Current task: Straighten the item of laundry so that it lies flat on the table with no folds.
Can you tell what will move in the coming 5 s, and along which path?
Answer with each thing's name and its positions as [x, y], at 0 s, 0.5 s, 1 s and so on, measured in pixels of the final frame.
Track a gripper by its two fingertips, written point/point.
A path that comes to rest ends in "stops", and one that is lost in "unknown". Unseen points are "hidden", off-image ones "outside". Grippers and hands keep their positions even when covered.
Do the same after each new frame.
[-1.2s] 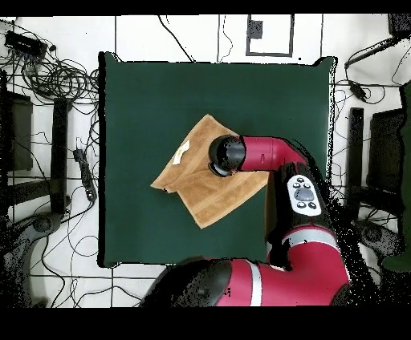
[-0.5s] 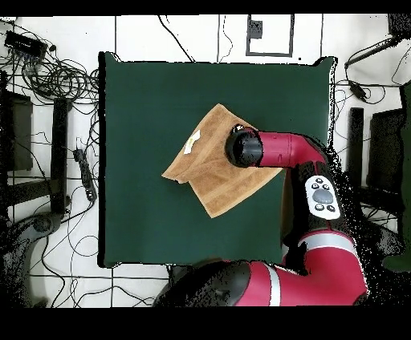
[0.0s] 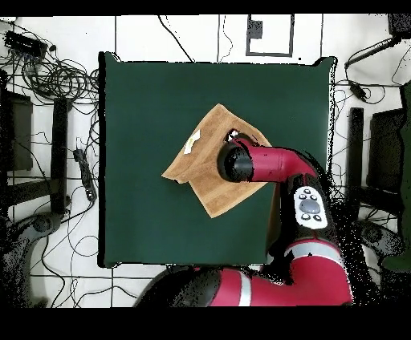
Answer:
gripper: [240, 132]/[250, 139] [236, 158]/[245, 166] [257, 172]/[266, 181] [252, 184]/[261, 193] [234, 193]/[243, 202] [240, 192]/[247, 201] [239, 192]/[246, 201] [242, 194]/[242, 194] [243, 194]/[243, 194] [243, 195]/[243, 196] [246, 198]/[246, 198]

